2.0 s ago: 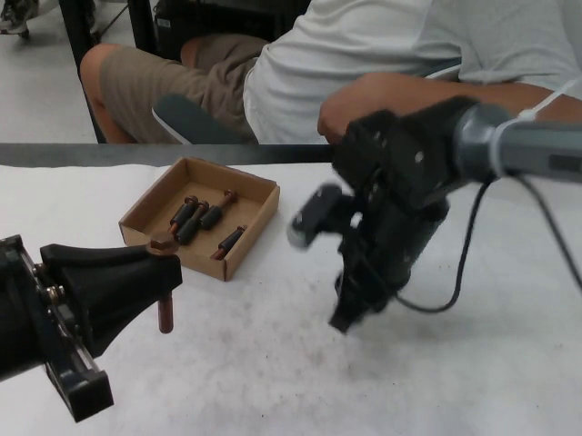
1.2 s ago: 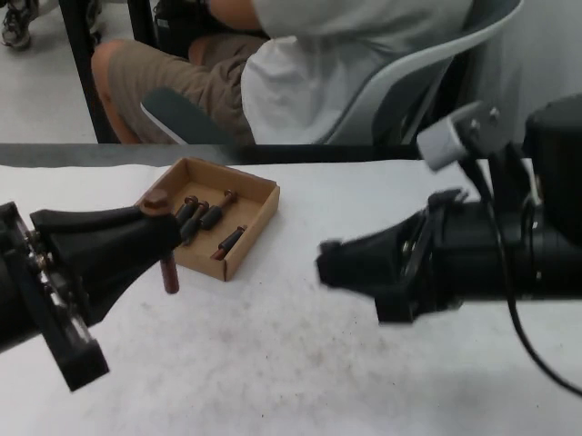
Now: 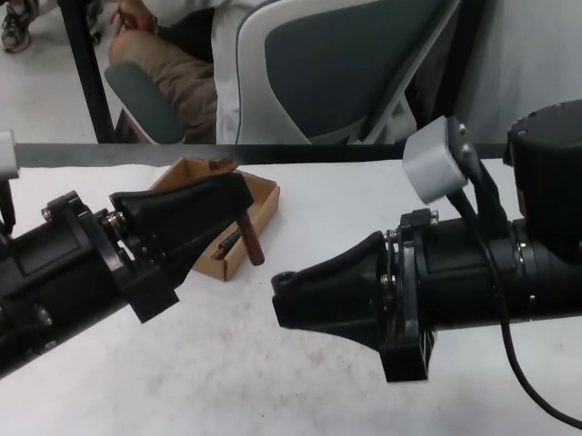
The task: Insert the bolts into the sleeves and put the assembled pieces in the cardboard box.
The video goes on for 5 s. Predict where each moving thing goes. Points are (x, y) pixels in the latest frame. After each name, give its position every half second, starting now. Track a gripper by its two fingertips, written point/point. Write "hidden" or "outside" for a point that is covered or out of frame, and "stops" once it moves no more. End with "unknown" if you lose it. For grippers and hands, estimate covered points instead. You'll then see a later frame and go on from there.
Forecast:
brown hex bolt: (239, 211) (241, 212) (243, 214) (244, 214) (244, 215) (246, 217) (247, 215) (249, 224) (247, 226) (244, 218) (243, 213)
black cylindrical sleeve: (289, 296) (288, 295) (286, 294) (278, 287) (267, 300) (267, 300) (273, 302) (274, 297) (270, 292) (265, 286) (262, 283)
left gripper: (233, 182)/(247, 190) (235, 183)/(249, 192) (237, 185)/(251, 194) (237, 185)/(252, 194) (238, 186)/(252, 195) (239, 188)/(254, 197) (241, 186)/(255, 195) (243, 194)/(258, 203) (242, 195)/(257, 204) (239, 187)/(253, 197) (237, 182)/(252, 192)
right gripper: (283, 291)/(279, 311) (281, 290)/(277, 310) (280, 289)/(275, 309) (272, 283)/(267, 303) (261, 296)/(255, 318) (261, 295)/(256, 317) (268, 298)/(262, 319) (269, 292)/(263, 312) (265, 286)/(259, 306) (260, 281)/(254, 300) (257, 277)/(251, 296)

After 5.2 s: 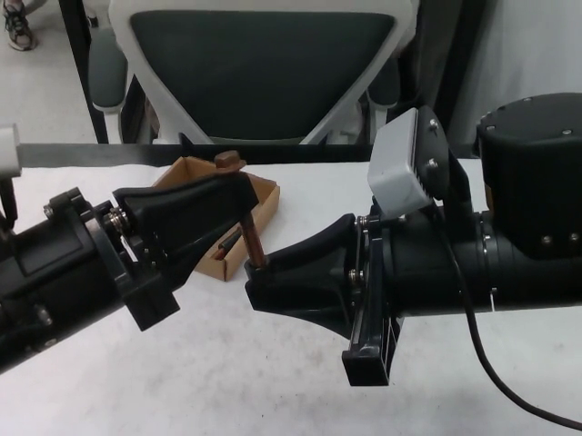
brown hex bolt: (244, 212) (251, 233) (251, 245) (264, 272) (273, 248) (282, 220) (221, 193) (189, 194) (212, 203) (226, 223) (218, 228)
black cylindrical sleeve: (262, 282) (262, 281) (260, 276) (262, 264) (270, 237) (278, 208) (217, 182) (190, 186) (214, 197) (227, 216) (221, 223)
left gripper: (237, 181)/(252, 191) (246, 202)/(260, 212) (247, 216)/(264, 226) (225, 208)/(258, 230) (129, 148)/(160, 159) (68, 181)/(89, 192) (22, 269)/(38, 278) (11, 294)/(27, 302) stops
right gripper: (256, 276)/(250, 295) (256, 275)/(250, 294) (255, 272)/(248, 291) (257, 259)/(251, 277) (265, 231)/(257, 247) (275, 203)/(266, 217) (220, 176)/(209, 187) (196, 181)/(182, 189) (219, 193)/(205, 198) (236, 214)/(209, 222) (253, 170)/(226, 175)

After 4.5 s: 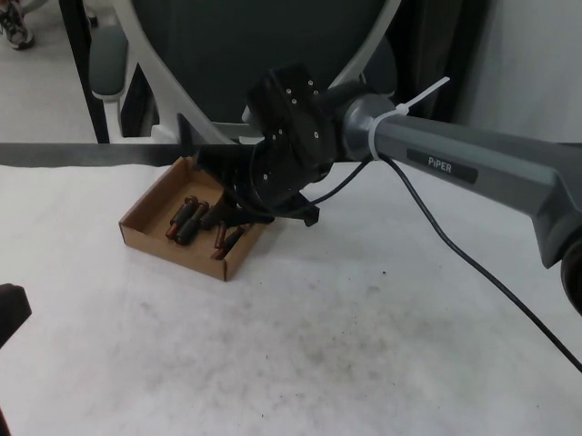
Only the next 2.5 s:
brown hex bolt: (226, 223) (218, 228) (211, 233) stops
black cylindrical sleeve: (227, 216) (221, 223) (214, 230) stops
right gripper: (236, 214)/(209, 222) (253, 170)/(226, 175) (270, 127)/(243, 129) (332, 123)/(305, 130) (432, 187)/(420, 197) outside

